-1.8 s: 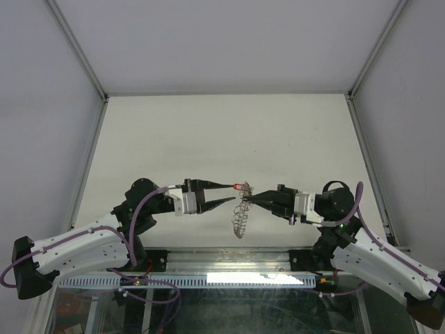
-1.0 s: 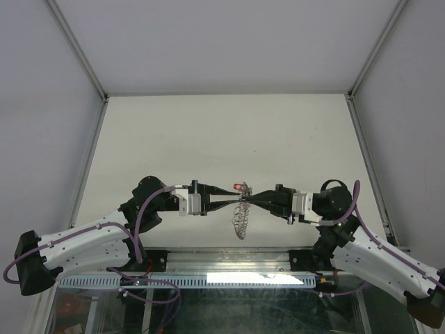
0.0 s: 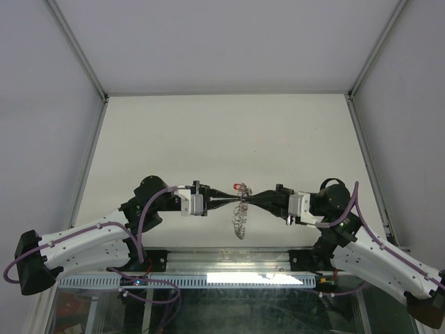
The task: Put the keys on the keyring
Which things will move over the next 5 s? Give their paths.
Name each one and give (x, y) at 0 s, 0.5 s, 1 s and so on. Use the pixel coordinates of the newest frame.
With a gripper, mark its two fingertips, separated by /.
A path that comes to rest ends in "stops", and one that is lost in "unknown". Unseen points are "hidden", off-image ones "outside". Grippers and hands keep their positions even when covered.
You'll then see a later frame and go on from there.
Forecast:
large metal keyring with small rings: (241, 211) (241, 207) (238, 208) (238, 218) stops
key with red tag: hidden (242, 196) (239, 199) (235, 213) stops
robot's left gripper: (241, 198)/(241, 199) (242, 195)/(242, 195) (240, 196)/(240, 197) (238, 205)/(238, 205) (235, 203)/(236, 210) (236, 202)/(237, 209) (238, 204)/(238, 209) (239, 207)/(240, 209) stops
robot's right gripper: (241, 199)/(241, 199) (242, 195)/(242, 194) (240, 195)/(240, 195) (240, 210)/(240, 210) stops

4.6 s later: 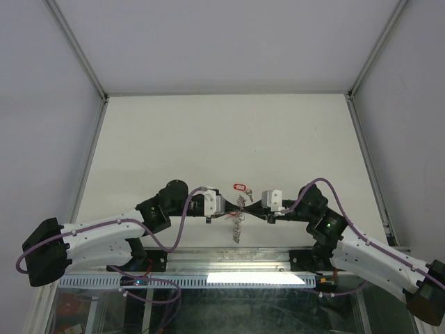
key with red tag: (232, 215) (234, 214) (235, 212) (238, 210) (241, 211) (240, 213) (240, 214) (240, 214) (239, 217) (237, 217) (232, 217)
robot's left gripper: (241, 209)/(241, 209) (240, 209)/(240, 210) (238, 199)/(239, 208) (236, 198)/(237, 207) (239, 202)/(240, 209) (240, 204)/(240, 209) (239, 204)/(239, 210) (241, 206)/(241, 209) stops

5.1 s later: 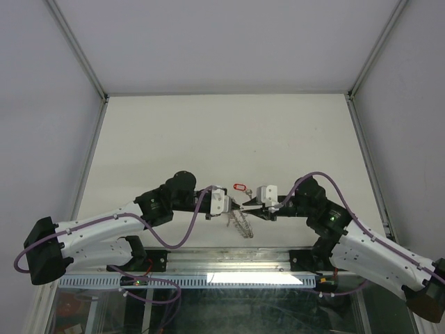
key with red tag: (232, 218) (231, 218) (231, 219) (231, 218) (231, 217) (234, 212) (236, 207) (240, 207) (242, 208) (246, 209) (248, 209)
robot's left gripper: (240, 207)/(240, 208) (241, 207)/(241, 207) (240, 208)/(240, 209) (240, 208)/(240, 209) (239, 198)/(239, 205) (229, 198)/(230, 204) (230, 193)/(232, 199) (235, 192)/(237, 198) (239, 192)/(240, 198) (238, 189)/(240, 196) (230, 185)/(233, 196)
robot's right gripper: (242, 211)/(242, 205) (241, 212)/(241, 207) (241, 211)/(241, 207) (240, 209)/(240, 208) (240, 206)/(240, 206) (240, 202)/(240, 202) (243, 199)/(243, 199) (245, 199)/(245, 199) (243, 202)/(243, 202) (241, 202)/(241, 201) (245, 198)/(245, 198)

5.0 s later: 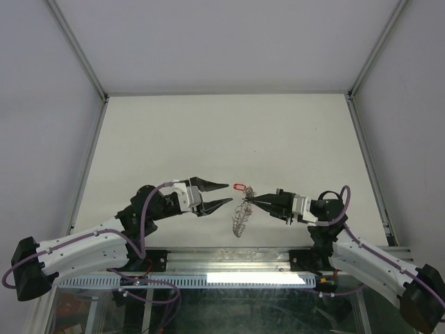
large metal keyring with small rings: (243, 212) (243, 210) (242, 212) (243, 214) (242, 213) (241, 212) (237, 210) stops
key with red tag: (248, 209) (247, 207) (247, 209) (248, 210) (247, 210) (244, 208) (241, 206) stops
robot's left gripper: (229, 186)/(233, 197) (233, 192)/(235, 202) (239, 194)/(240, 203) (241, 198)/(241, 204) (243, 199)/(243, 202) (244, 200)/(244, 201) (241, 198)/(241, 199) (237, 198)/(237, 199) stops
robot's right gripper: (246, 198)/(246, 198) (246, 199)/(246, 199) (244, 201)/(244, 201) (244, 202)/(244, 202) (244, 202)/(244, 202) (243, 202)/(243, 201) (244, 200)/(245, 194) (241, 204)/(241, 198) (236, 203)/(237, 200) stops

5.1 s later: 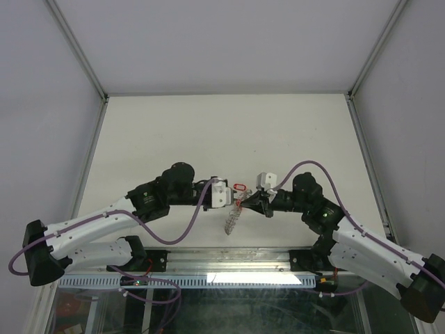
large metal keyring with small rings: (236, 212) (239, 212) (241, 213) (241, 214) (240, 213) (240, 213) (239, 213) (241, 214) (251, 213) (261, 207) (260, 210)
key with red tag: (238, 205) (241, 205) (243, 207) (243, 207) (243, 207) (243, 208) (243, 208) (244, 208) (248, 206) (262, 204) (265, 213)
robot's left gripper: (237, 194)/(237, 199) (238, 192)/(239, 203) (242, 198)/(242, 208) (243, 201)/(243, 206) (242, 203)/(242, 204) (242, 204)/(242, 204) (242, 204)/(242, 204) (242, 202)/(242, 204) (232, 171)/(238, 183) (233, 174)/(242, 182) (239, 179)/(247, 187)
robot's right gripper: (240, 204)/(240, 204) (244, 204)/(244, 203) (245, 204)/(245, 204) (244, 205)/(244, 205) (244, 205)/(244, 204) (243, 205)/(243, 203) (242, 205)/(243, 202) (242, 203)/(242, 203) (253, 203)/(253, 203) (268, 191)/(268, 191) (268, 198)/(268, 198)

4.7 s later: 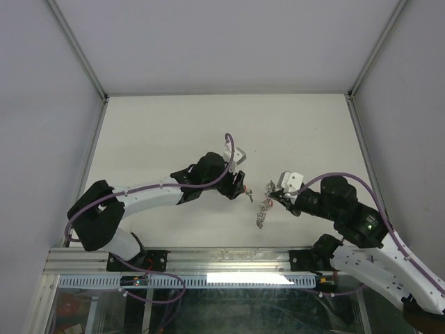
large metal keyring with small rings: (266, 205) (263, 209) (272, 200) (277, 194) stops
key with red tag: (268, 204) (267, 213) (276, 205) (278, 197) (278, 204) (282, 206) (285, 201) (280, 199) (277, 202) (284, 201) (284, 199)
robot's left gripper: (234, 181)/(244, 189) (240, 182)/(247, 189) (243, 185)/(249, 190) (241, 188)/(246, 193) (245, 190)/(248, 193) (240, 194)/(242, 195) (227, 194)/(234, 200) (232, 193)/(237, 204) (232, 194)/(235, 204) (234, 196)/(236, 202) (234, 199)/(234, 199)
robot's right gripper: (269, 195)/(269, 194) (269, 199)/(269, 199) (283, 182)/(283, 182) (286, 181)/(286, 181) (286, 181)/(286, 181) (286, 182)/(286, 181) (285, 183)/(285, 183) stops

